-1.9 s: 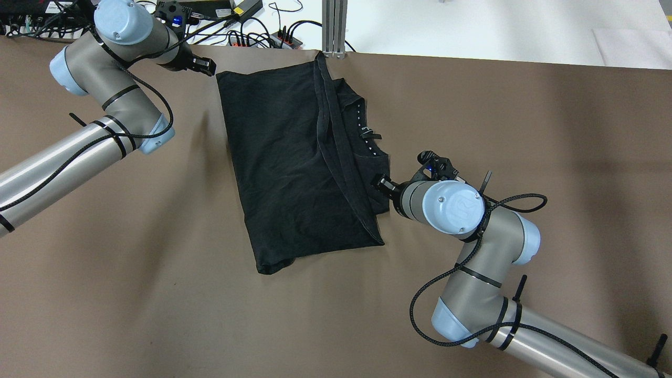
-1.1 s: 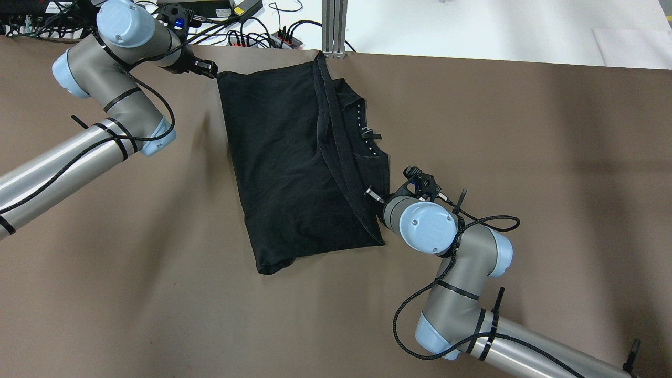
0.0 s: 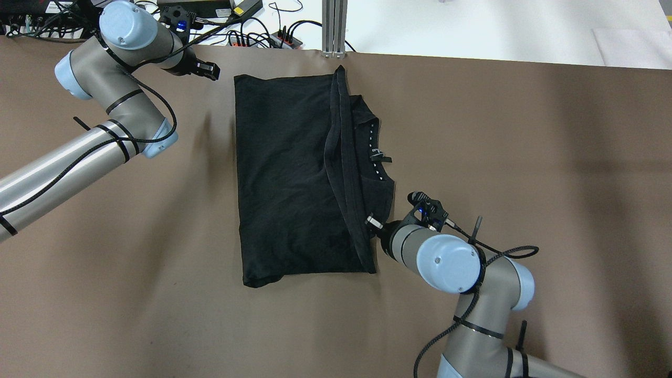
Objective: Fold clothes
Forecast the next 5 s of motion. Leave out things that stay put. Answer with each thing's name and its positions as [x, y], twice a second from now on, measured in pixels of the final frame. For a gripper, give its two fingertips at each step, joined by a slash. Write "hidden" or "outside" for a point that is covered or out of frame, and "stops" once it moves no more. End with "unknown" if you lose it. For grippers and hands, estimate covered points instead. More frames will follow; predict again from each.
black T-shirt: [310, 177] [319, 198] [321, 204] stops
robot's left gripper: [193, 71]/[215, 77] [195, 73]/[218, 79] [194, 76]/[217, 81] [195, 78]/[218, 83] [197, 84]/[220, 89] [196, 87]/[218, 92] [194, 90]/[217, 95] stops
robot's right gripper: [375, 226]/[376, 227] [381, 258]/[382, 259] [380, 263]/[382, 264] [376, 255]/[397, 265] [350, 233]/[388, 242] [346, 213]/[382, 218] [356, 212]/[391, 215] [367, 214]/[402, 215] [402, 221]/[438, 219] [393, 223]/[431, 220] [350, 248]/[389, 242]

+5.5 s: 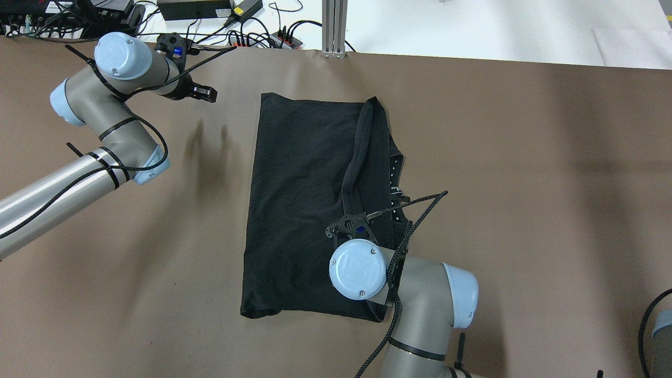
black T-shirt: [322, 208] [322, 208] [322, 208] [322, 208] [322, 208] [325, 210] [333, 217] stops
robot's right gripper: [351, 283]/[383, 270] [359, 286]/[379, 276] [358, 292]/[376, 283] [364, 291]/[372, 286] [373, 290]/[373, 290] [399, 294]/[400, 294] [413, 300]/[414, 299] [393, 283]/[414, 276] [370, 225]/[400, 217] [380, 201]/[407, 192] [403, 195]/[430, 185]

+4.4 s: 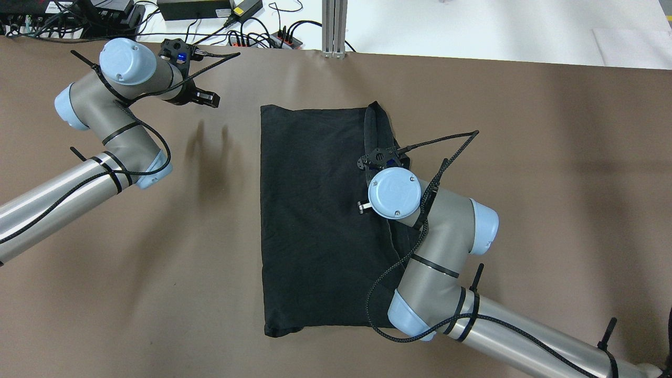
robot's left gripper: [194, 98]/[216, 104] [194, 98]/[216, 104] [195, 98]/[217, 103] [194, 98]/[216, 103] [194, 98]/[216, 103] [195, 100]/[217, 105] [205, 98]/[228, 103] [211, 100]/[237, 101] [207, 113]/[232, 113] [205, 117]/[232, 117] [201, 127]/[228, 127]
robot's right gripper: [378, 202]/[405, 194] [399, 197]/[426, 187] [397, 184]/[424, 174] [362, 162]/[391, 155] [358, 159]/[391, 152] [386, 152]/[418, 144] [421, 138]/[453, 127] stops

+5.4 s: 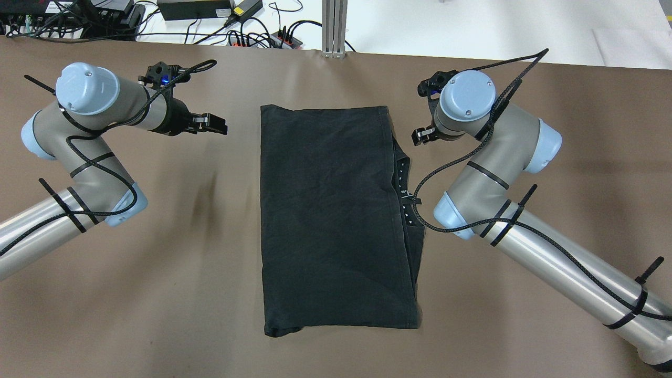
robot's left gripper: [199, 130]/[227, 131] [209, 163]/[236, 162] [217, 227]/[244, 217] [227, 301]/[253, 289] [253, 316]/[278, 303] [260, 316]/[284, 303] [272, 316]/[293, 304] [282, 309]/[282, 309] stops
robot's right gripper: [425, 140]/[458, 129] [414, 151]/[450, 146] [394, 168]/[430, 177] [377, 173]/[408, 192] [375, 174]/[406, 194] [374, 176]/[405, 196] [377, 178]/[408, 197] [376, 182]/[406, 201] stops

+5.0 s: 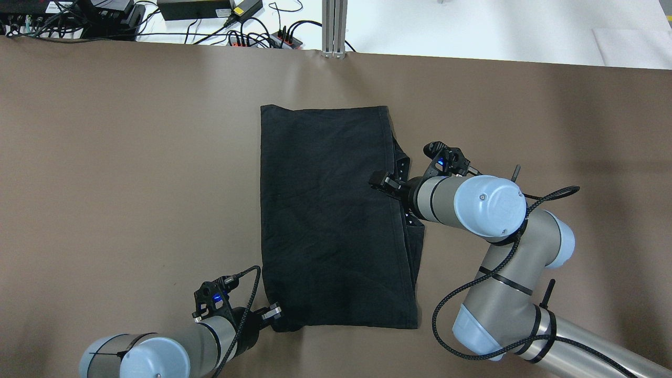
black T-shirt: [337, 220] [339, 218] [344, 212] stops
robot's left gripper: [283, 308]/[283, 308] [288, 304]/[289, 304] [318, 273]/[319, 273] [323, 261]/[324, 261] [323, 260]/[323, 260] [323, 260]/[323, 260] [323, 261]/[323, 260] [323, 261]/[323, 260] [323, 262]/[323, 261] [322, 264]/[322, 263] [313, 264]/[313, 264]
robot's right gripper: [375, 184]/[406, 203] [375, 184]/[406, 203] [376, 188]/[407, 206] [376, 198]/[407, 215] [376, 198]/[407, 216] [375, 198]/[406, 216] [375, 199]/[406, 216] [377, 200]/[408, 217] [379, 201]/[410, 218] [405, 213]/[436, 226] [397, 216]/[429, 228]

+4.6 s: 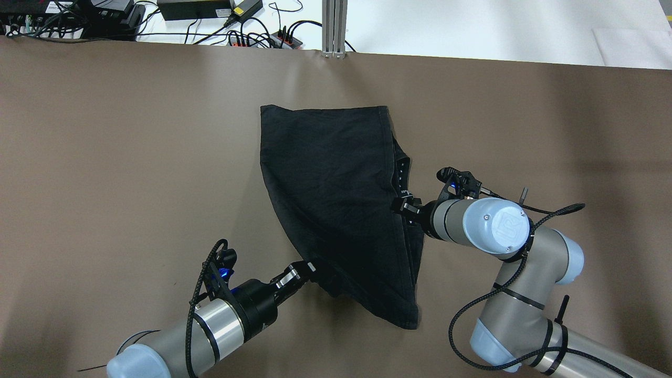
robot's left gripper: [322, 265]/[322, 264] [308, 265]/[308, 264] [306, 273]/[307, 273] [315, 290]/[316, 289] [319, 291]/[320, 291] [319, 288]/[319, 288] [325, 286]/[326, 285] [335, 279]/[336, 278] [333, 279]/[334, 279] stops
robot's right gripper: [403, 214]/[435, 227] [396, 216]/[428, 228] [395, 217]/[428, 228] [402, 214]/[435, 225] [410, 205]/[443, 215] [430, 183]/[463, 194] [431, 184]/[463, 195] [429, 187]/[462, 198] [429, 187]/[461, 199] [430, 188]/[462, 199] [430, 193]/[463, 201]

